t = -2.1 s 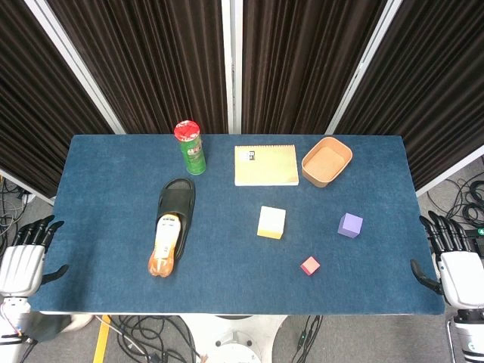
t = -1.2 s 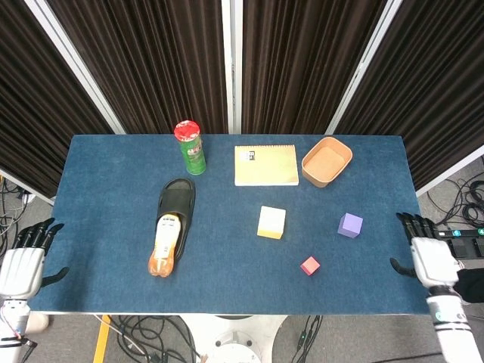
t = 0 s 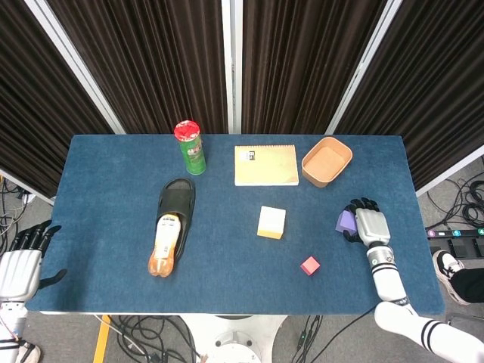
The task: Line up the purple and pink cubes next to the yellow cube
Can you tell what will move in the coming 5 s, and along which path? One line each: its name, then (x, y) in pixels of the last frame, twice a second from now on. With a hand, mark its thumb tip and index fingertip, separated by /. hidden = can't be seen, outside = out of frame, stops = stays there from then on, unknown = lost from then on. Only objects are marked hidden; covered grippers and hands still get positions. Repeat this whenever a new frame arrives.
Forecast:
purple cube: (347, 222) (324, 224) (301, 227) (301, 227) (302, 227) (303, 228) (303, 228) (302, 229) (300, 229) (295, 229) (285, 228)
left robot hand: (65, 271)/(60, 227) (63, 272)/(58, 228) (60, 275)/(54, 231) (61, 275)/(55, 231) (61, 275)/(55, 231) (60, 276)/(55, 232) (59, 277)/(54, 233) stops
right robot hand: (345, 232)/(346, 209) (322, 234)/(319, 210) (300, 237)/(294, 213) (302, 237)/(295, 211) (312, 232)/(305, 199) (322, 229)/(314, 194) (319, 231)/(310, 195) (315, 235)/(305, 198) (315, 235)/(304, 198) (307, 230)/(294, 193) (296, 231)/(282, 192)

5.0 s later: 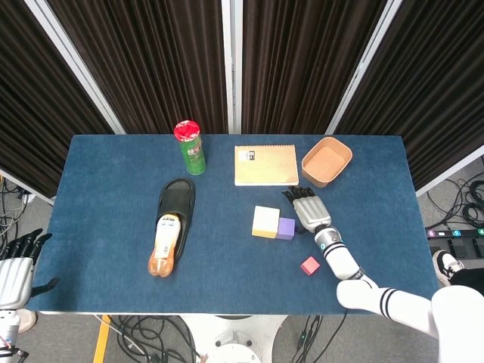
pink cube: (310, 265) (310, 265) (310, 265) (310, 265) (312, 261) (320, 236) (307, 232) (301, 231) (301, 231) (300, 232) (296, 232)
right robot hand: (296, 231)/(282, 192) (298, 228)/(289, 191) (319, 259)/(306, 234) (319, 273)/(304, 253) (318, 267)/(309, 250) (324, 244)/(321, 226) (311, 241)/(306, 218) (308, 239)/(302, 209) (316, 232)/(310, 197) (309, 234)/(300, 197) (304, 235)/(293, 199)

